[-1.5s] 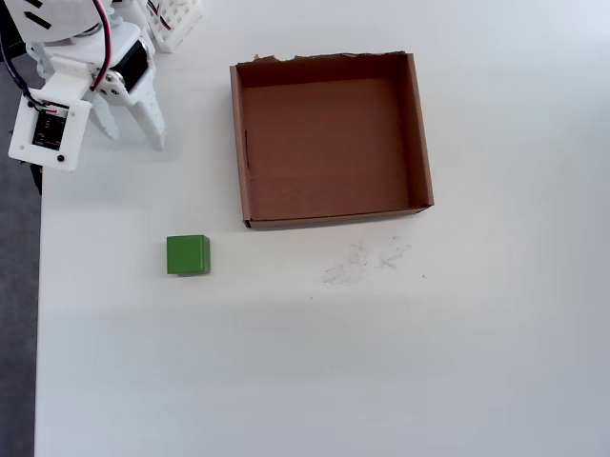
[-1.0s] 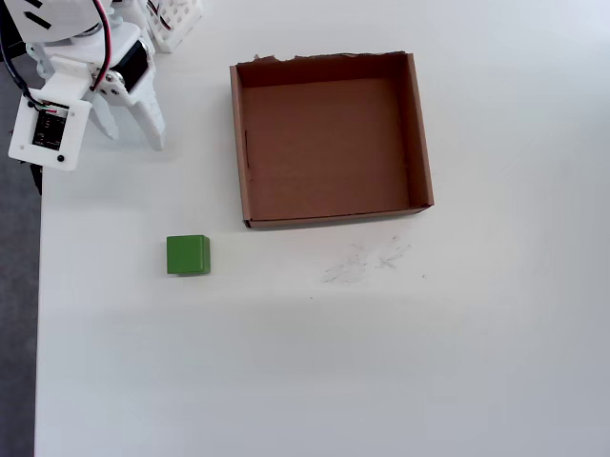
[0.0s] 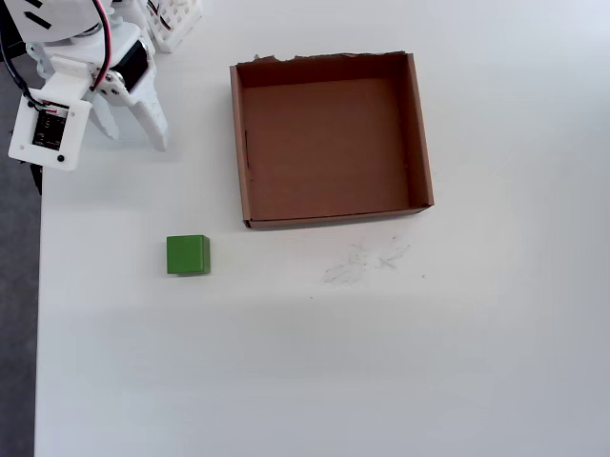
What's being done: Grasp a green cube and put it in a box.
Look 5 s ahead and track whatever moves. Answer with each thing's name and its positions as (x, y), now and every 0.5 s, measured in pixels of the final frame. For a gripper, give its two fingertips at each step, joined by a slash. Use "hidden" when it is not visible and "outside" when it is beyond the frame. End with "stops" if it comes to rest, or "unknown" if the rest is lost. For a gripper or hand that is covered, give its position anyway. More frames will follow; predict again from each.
gripper: (126, 131)/(137, 135) (134, 125)/(136, 126) (120, 190)/(143, 196) (119, 253)/(149, 262) (137, 275)/(167, 283) (157, 280)/(187, 286) (167, 276)/(190, 280) (167, 272)/(175, 274) (168, 272)/(171, 272) (164, 271)/(167, 271) (172, 258)/(174, 259)

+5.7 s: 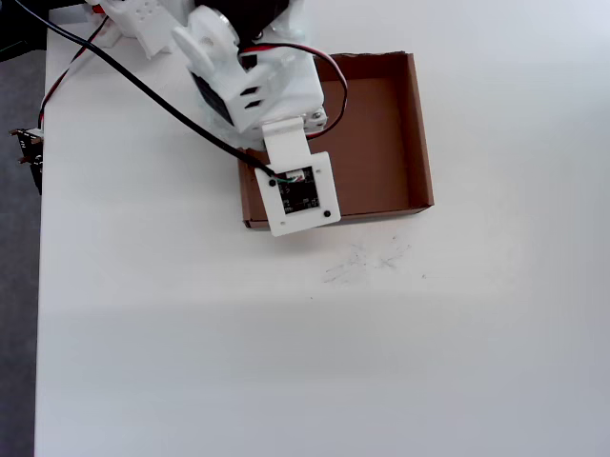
gripper: (261, 162)/(263, 162) (273, 132)/(275, 132) (269, 139)/(280, 136) (230, 213)/(243, 213) (137, 203)/(148, 205) (130, 170)/(133, 170) (131, 145)/(132, 145) (126, 134)/(130, 135) (129, 133)/(131, 133) (129, 133)/(132, 133) (131, 130)/(139, 135)

